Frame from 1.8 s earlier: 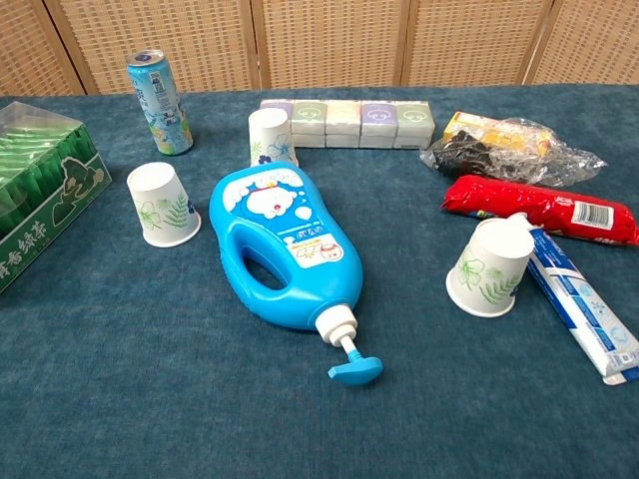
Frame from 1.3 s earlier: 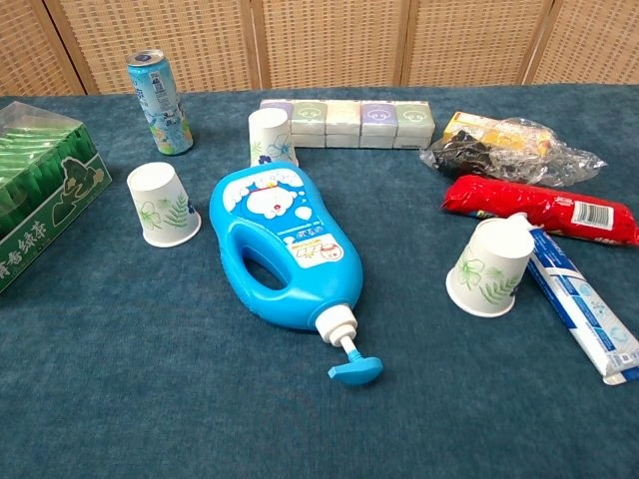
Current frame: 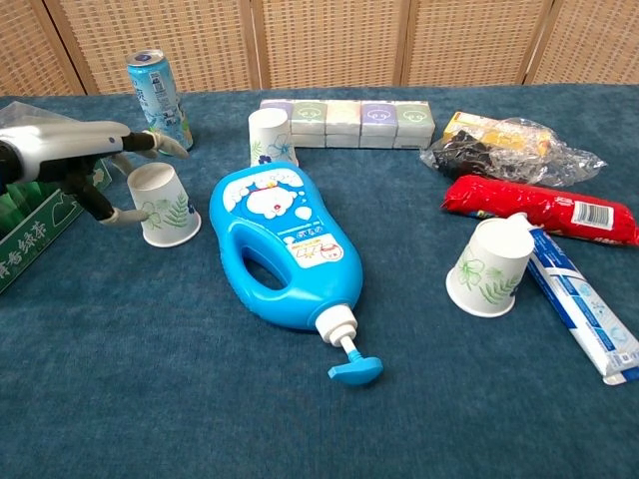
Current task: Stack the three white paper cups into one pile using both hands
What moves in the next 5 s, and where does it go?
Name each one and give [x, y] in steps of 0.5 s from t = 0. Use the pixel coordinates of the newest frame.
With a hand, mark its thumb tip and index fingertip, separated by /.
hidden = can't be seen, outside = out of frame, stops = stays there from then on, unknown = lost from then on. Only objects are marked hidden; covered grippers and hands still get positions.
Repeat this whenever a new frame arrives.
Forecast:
white paper cup with leaf print: [164, 206] [165, 199] [167, 160] [199, 96] [241, 88] [261, 106] [272, 136] stops
left robot hand: [147, 215]/[187, 156] [162, 208]/[191, 178] [166, 166]/[191, 143] [198, 100]/[221, 76] [242, 92]/[262, 70] [261, 108]/[280, 80] [268, 133]/[291, 86] [236, 135]/[262, 84] [232, 132]/[257, 81] [256, 139]/[279, 98] [281, 150]/[301, 124]

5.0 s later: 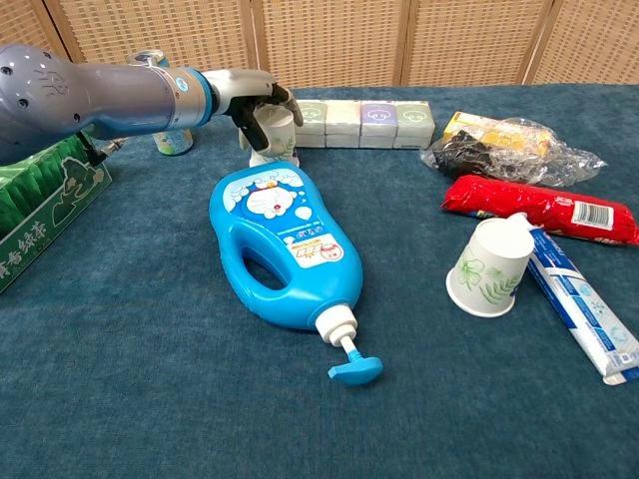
white paper cup with leaf print: [274, 139] [273, 143] [273, 141] [288, 129] [326, 120] [375, 132] [397, 158] [396, 175] stops
white paper cup with blue flowers: [274, 145] [273, 147] [274, 145] [289, 133] [326, 124] [375, 137] [397, 163] [395, 180] stops
left robot hand: [281, 151]/[302, 124] [281, 146]/[299, 127] [283, 138]/[297, 123] [299, 125]/[311, 109] [336, 115]/[348, 97] [388, 126]/[399, 109] [411, 154]/[425, 136] [399, 154]/[418, 115] [340, 104]/[365, 43] [195, 50]/[223, 3] outside

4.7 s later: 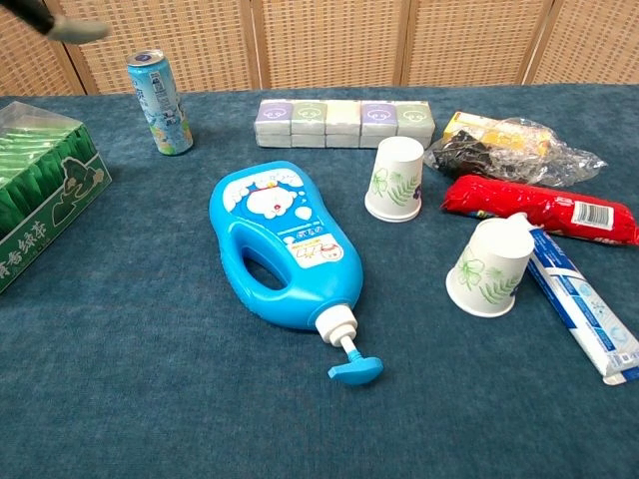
white paper cup with leaf print: [490, 267] [490, 267] [490, 267] [490, 267] [490, 267] [492, 269] [499, 277] [499, 271] [468, 231] [419, 178] [391, 124]
right robot hand: outside outside [637, 230]/[611, 125] [586, 269]/[501, 162] [535, 289]/[454, 195] [517, 297]/[448, 221] [508, 297]/[467, 260] [504, 287]/[468, 254] [472, 245]/[437, 212] [421, 190]/[389, 158] [388, 134]/[361, 107]

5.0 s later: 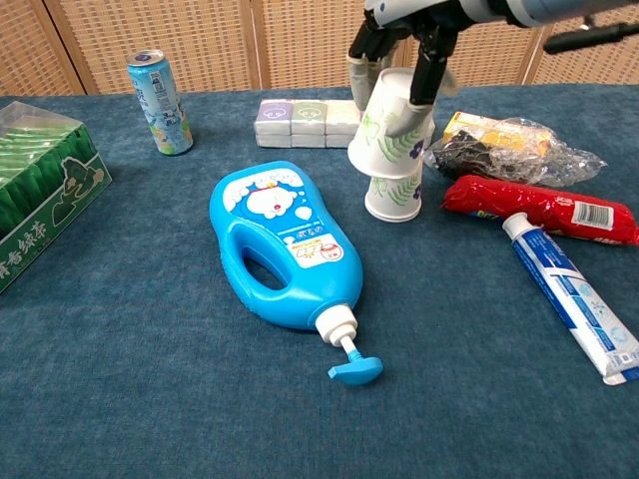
white paper cup with leaf print: [391, 124] [391, 108] [410, 115] [407, 122] [407, 135] [396, 171] stops
right robot hand: [388, 134]/[361, 107] [384, 116]/[361, 95] [404, 122]/[384, 102] [401, 129]/[381, 109] [402, 140]/[379, 120] [409, 158]/[367, 114] [452, 100]/[408, 41] outside outside outside outside

